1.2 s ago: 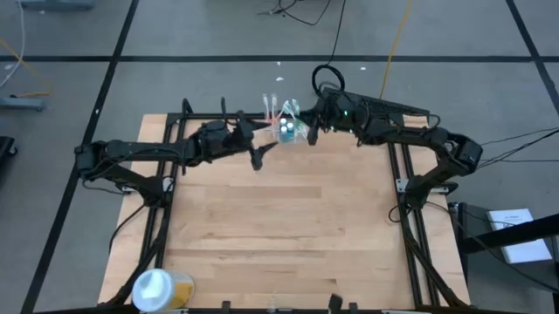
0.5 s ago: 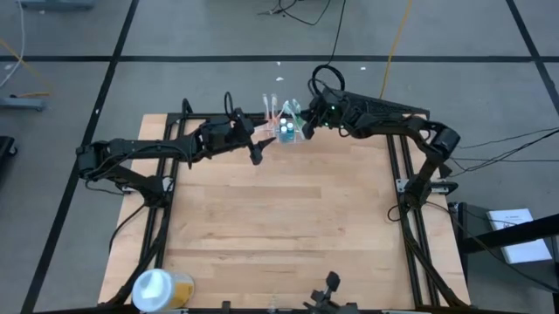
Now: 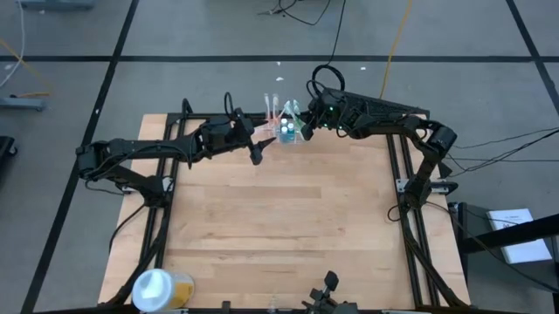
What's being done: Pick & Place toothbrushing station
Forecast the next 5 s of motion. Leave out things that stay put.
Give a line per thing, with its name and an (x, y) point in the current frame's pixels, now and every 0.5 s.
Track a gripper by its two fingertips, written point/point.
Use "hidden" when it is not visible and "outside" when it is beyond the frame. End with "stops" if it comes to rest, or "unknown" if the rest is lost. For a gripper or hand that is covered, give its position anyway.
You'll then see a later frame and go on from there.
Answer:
robot's left gripper: (268, 121)/(275, 137) (268, 121)/(275, 137) (247, 143)/(251, 160) (214, 164)/(216, 181) (220, 171)/(221, 187) stops
robot's right gripper: (297, 117)/(298, 116) (298, 114)/(299, 111) (329, 128)/(330, 126) (362, 147)/(363, 144) (361, 156)/(362, 153) (352, 160)/(353, 157) stops

